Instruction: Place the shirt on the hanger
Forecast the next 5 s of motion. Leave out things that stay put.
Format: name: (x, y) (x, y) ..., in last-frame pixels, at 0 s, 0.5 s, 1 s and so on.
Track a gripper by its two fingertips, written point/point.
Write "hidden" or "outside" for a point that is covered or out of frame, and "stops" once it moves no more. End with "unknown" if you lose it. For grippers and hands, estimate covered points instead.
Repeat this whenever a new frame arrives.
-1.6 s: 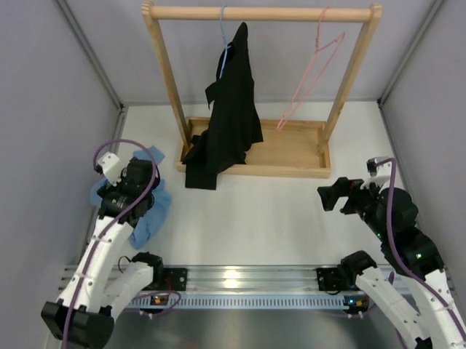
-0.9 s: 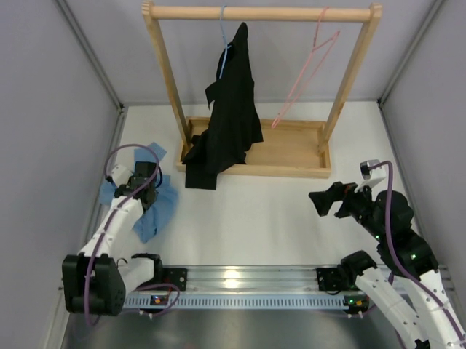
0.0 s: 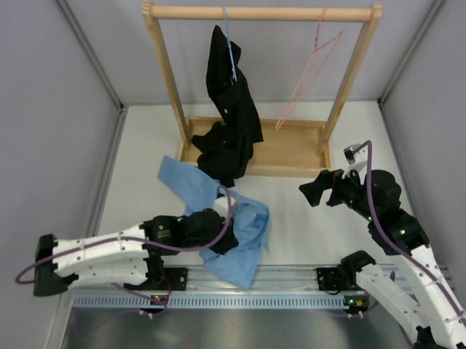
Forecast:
light blue shirt: (220, 218) (233, 216) (235, 215) (257, 189) (274, 194) (278, 199) (284, 199) (282, 211) (279, 221) (278, 225) (276, 229)
robot's left gripper: (235, 241)/(236, 242) (257, 233)/(258, 233) (256, 230)/(264, 235) (235, 215)/(257, 228) (251, 188)/(276, 203) (259, 190)/(282, 200) (271, 177)/(271, 177) (293, 184)/(293, 184) (289, 172)/(289, 172) (273, 179)/(273, 179) (289, 190)/(289, 190)
robot's right gripper: (300, 186)/(323, 180) (279, 213)/(294, 212) (280, 211)/(280, 211) (306, 156)/(307, 156) (316, 165)/(316, 164) (317, 167)/(318, 167) (315, 172)/(315, 171) (339, 139)/(340, 138) (316, 175)/(316, 175) (325, 177)/(326, 177) (316, 173)/(342, 165)

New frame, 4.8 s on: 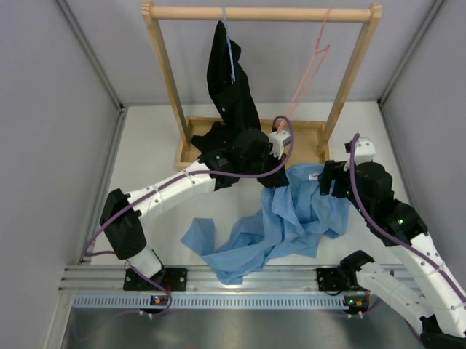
light blue shirt: (277, 228) (275, 231) (274, 231) (275, 230) (279, 225) (280, 223) (272, 217) (267, 213) stops
pink wire hanger: (309, 75) (316, 73) (318, 72) (322, 73) (321, 73) (318, 73) (320, 73) (321, 73) (317, 73) stops
robot's left gripper: (288, 184)/(288, 184) (284, 194)/(284, 194) (281, 199)/(281, 199) (263, 180)/(283, 196) (233, 206)/(250, 229) (241, 234)/(255, 258) (213, 200)/(213, 200) (195, 199)/(212, 199) (252, 197)/(273, 208) (262, 180)/(280, 189) (273, 194)/(280, 201)
robot's right gripper: (320, 175)/(343, 173) (295, 182)/(313, 163) (290, 191)/(299, 175) (301, 174)/(302, 174) (311, 162)/(312, 162) (309, 159)/(310, 158) (312, 158)/(313, 158) (298, 173)/(298, 173) (294, 174)/(294, 173) (287, 178)/(288, 178) (288, 176)/(288, 175)

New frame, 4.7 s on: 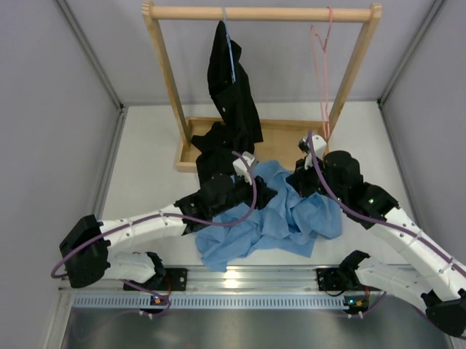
pink wire hanger: (322, 72) (312, 73) (319, 73) (313, 73) (315, 69) (316, 69) (316, 68) (317, 72) (324, 74) (322, 73) (325, 67)
robot's left gripper: (266, 184)/(277, 191) (275, 193)/(280, 199) (274, 192)/(274, 192) (263, 184)/(263, 184) (263, 192)/(263, 192) (261, 203)/(261, 203) (261, 209)/(261, 209) stops
robot's right gripper: (287, 179)/(288, 178) (287, 176)/(287, 175) (291, 173)/(292, 172) (294, 164)/(316, 156) (307, 113)/(334, 112) (298, 95)/(325, 96) (294, 87)/(313, 88) (312, 92)/(317, 93) (322, 94)/(323, 94) (321, 94)/(322, 94) (324, 81)/(325, 81)

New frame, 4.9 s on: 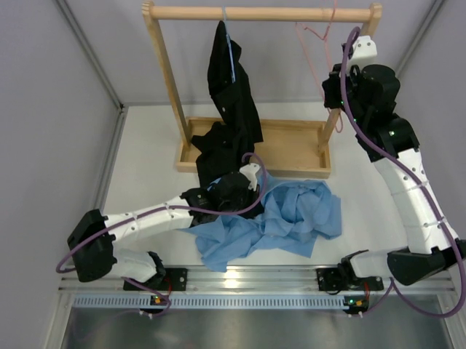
light blue shirt: (267, 217) (267, 215) (265, 214) (264, 213) (263, 215) (247, 220) (234, 224) (232, 224) (226, 218) (220, 211) (218, 213)
pink wire hanger: (323, 65) (334, 77) (321, 188) (320, 211) (309, 210) (291, 206) (271, 198) (252, 193) (248, 191) (253, 189) (257, 197)
robot's left gripper: (263, 210)/(263, 210) (260, 202)/(260, 202) (253, 190)/(253, 190) (259, 185)/(259, 185) (279, 214)/(279, 214) (262, 200)/(262, 200) (240, 199)/(240, 199) (238, 193)/(238, 193) (240, 192)/(240, 192) (231, 161)/(253, 191) (222, 159)/(234, 198)
robot's right gripper: (323, 83)/(324, 83) (335, 99)/(336, 98) (334, 208)/(334, 207) (332, 227)/(333, 226) (316, 225)/(316, 224) (301, 224)/(301, 223) (279, 212)/(279, 211) (261, 208)/(261, 207) (255, 205)/(255, 204) (258, 202)/(258, 202) (263, 214)/(263, 214)

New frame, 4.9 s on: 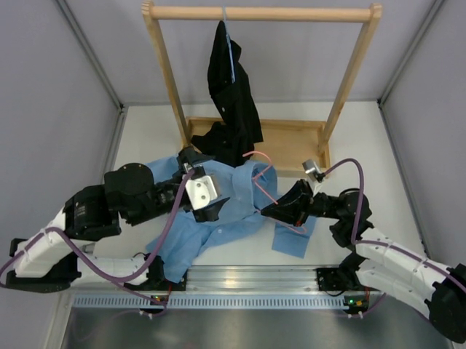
light blue shirt: (218, 212) (217, 220) (216, 225) (216, 226) (215, 226) (215, 225) (215, 225) (216, 223) (222, 219) (231, 211) (234, 211)
pink wire hanger: (256, 196) (258, 210) (258, 219) (258, 221) (249, 214) (233, 199) (229, 196) (226, 191) (227, 187) (231, 183) (244, 185)
robot's left gripper: (217, 159)/(230, 196) (241, 176)/(242, 213) (249, 200)/(244, 230) (247, 219)/(247, 222) (239, 214)/(239, 215) (219, 201)/(219, 203) (218, 200)/(218, 201) (215, 196)/(215, 197) (209, 193)/(210, 194) (215, 192)/(215, 193) (228, 186)/(229, 187)
robot's right gripper: (262, 211)/(261, 211) (269, 227)/(269, 226) (271, 235)/(271, 234) (271, 233)/(271, 232) (275, 235)/(273, 210) (287, 202)/(298, 191) (261, 205)/(268, 197) (255, 200)/(255, 199) (283, 172)/(284, 172) (297, 157)/(297, 157) (289, 175)/(289, 175)

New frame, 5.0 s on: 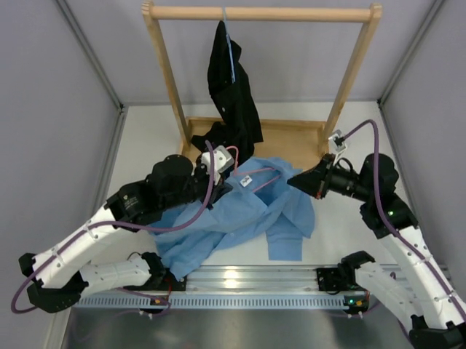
light blue shirt: (234, 211) (246, 206) (256, 216) (275, 243) (277, 244) (285, 224) (293, 217) (293, 214) (289, 219) (283, 228) (281, 230)
pink wire hanger: (245, 185) (261, 175) (282, 189) (300, 234) (306, 233) (328, 199) (331, 190) (332, 182) (333, 191) (330, 203) (324, 206)
robot's left gripper: (230, 186)/(231, 187) (252, 173)/(252, 174) (270, 187)/(271, 188) (288, 229)/(287, 231) (296, 216)/(293, 232) (213, 177)/(230, 205) (225, 186)/(225, 186) (201, 177)/(203, 177) (217, 163)/(239, 185) (294, 193)/(299, 218) (301, 196)/(302, 213)
robot's right gripper: (288, 180)/(288, 179) (281, 202)/(284, 198) (330, 206)/(343, 189) (294, 214)/(295, 195) (292, 207)/(292, 206) (320, 168)/(320, 167) (325, 154)/(326, 153) (332, 152)/(333, 151) (330, 163)/(331, 162) (327, 182)/(328, 181) (319, 184)/(320, 183)

